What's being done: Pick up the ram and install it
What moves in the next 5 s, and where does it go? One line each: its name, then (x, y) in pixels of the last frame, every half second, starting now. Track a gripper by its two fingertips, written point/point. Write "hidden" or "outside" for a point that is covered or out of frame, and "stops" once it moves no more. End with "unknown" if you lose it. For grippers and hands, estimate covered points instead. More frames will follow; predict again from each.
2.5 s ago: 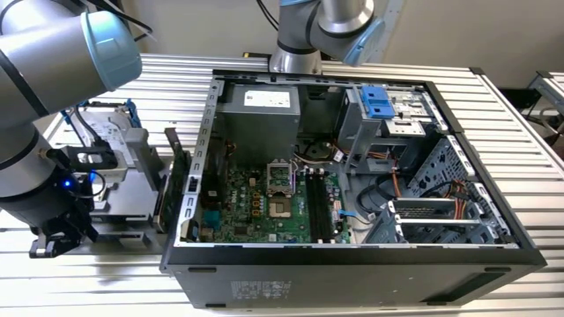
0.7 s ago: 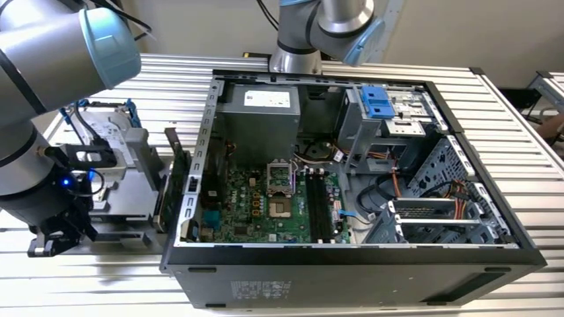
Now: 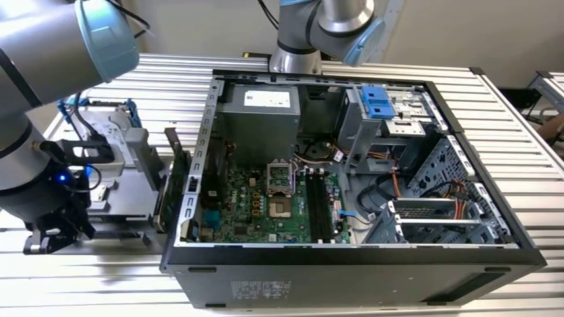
RAM stick: (97, 235) (95, 233) (94, 232) (92, 230) (91, 229) (90, 227) (88, 225) (86, 224) (84, 222) (82, 220) (80, 218)
gripper: (85, 236)/(85, 236) (83, 235)/(83, 235) (82, 233)/(82, 233) (80, 232)/(80, 232) (79, 230)/(79, 230) (77, 228)/(77, 228) (75, 227)/(75, 227) (74, 225)/(74, 225) (72, 223)/(72, 223) (71, 221)/(71, 221) (69, 219)/(69, 219)

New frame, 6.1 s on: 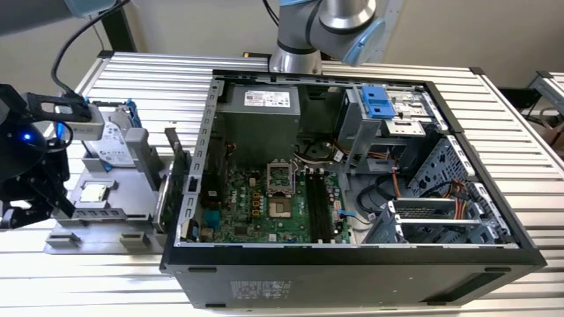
RAM stick: (75, 214) (73, 212) (71, 210) (70, 207) (68, 205) (66, 203) (65, 201) (62, 199) (60, 197) (58, 196) (55, 194)
gripper: (64, 214)/(64, 214) (62, 212)/(62, 212) (60, 210)/(60, 210) (58, 208)/(58, 208) (56, 206)/(56, 206) (55, 204)/(55, 204) (53, 202)/(53, 202) (52, 200)/(52, 200) (50, 199)/(50, 199) (47, 197)/(47, 197) (44, 194)/(44, 194)

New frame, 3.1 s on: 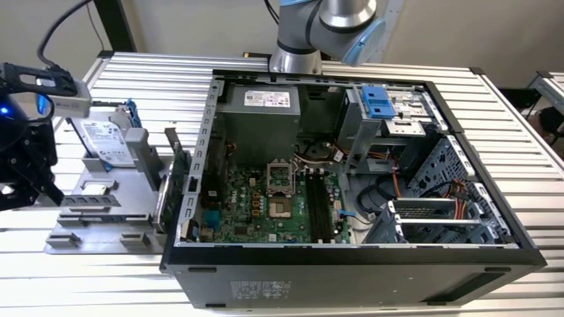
RAM stick: (64, 201) (62, 199) (60, 197) (57, 195) (55, 193) (51, 189) (47, 185) (43, 181) (41, 177) (37, 173) (32, 168)
gripper: (53, 201)/(53, 201) (51, 200)/(51, 200) (49, 199)/(49, 199) (47, 197)/(47, 197) (43, 193)/(43, 193) (39, 189)/(39, 189) (36, 186)/(36, 186) (33, 182)/(33, 182) (30, 179)/(30, 179) (26, 174)/(26, 174) (21, 169)/(21, 169)

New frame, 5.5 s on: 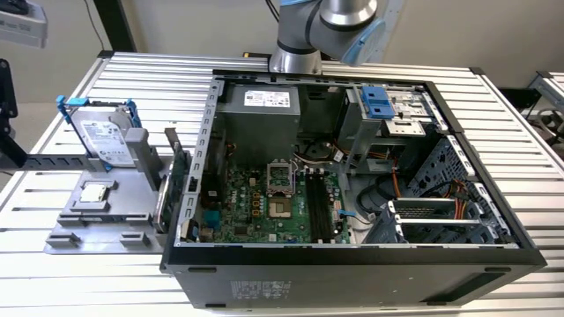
RAM stick: (26, 162) (23, 159) (23, 157) (26, 157) (29, 157) (33, 157) (37, 157) (41, 157) (45, 157) (50, 157) (56, 157)
gripper: (16, 162)/(16, 162) (12, 158)/(12, 158) (11, 157)/(11, 157) (11, 157)/(11, 157) (14, 157)/(14, 157) (18, 157)/(18, 157) (23, 157)/(23, 157) (29, 157)/(29, 157) (34, 157)/(34, 157) (38, 157)/(38, 157) (42, 157)/(42, 157)

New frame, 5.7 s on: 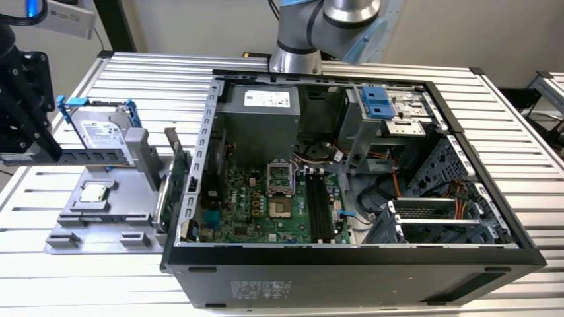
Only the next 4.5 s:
RAM stick: (63, 157) (65, 156) (68, 155) (71, 154) (78, 154) (87, 154) (96, 154) (104, 154) (111, 154) (119, 154)
gripper: (51, 157)/(51, 157) (53, 155)/(53, 155) (53, 154)/(53, 154) (57, 154)/(57, 154) (65, 154)/(65, 154) (73, 154)/(73, 154) (83, 154)/(83, 154) (92, 154)/(92, 154) (100, 154)/(100, 154) (108, 154)/(108, 154)

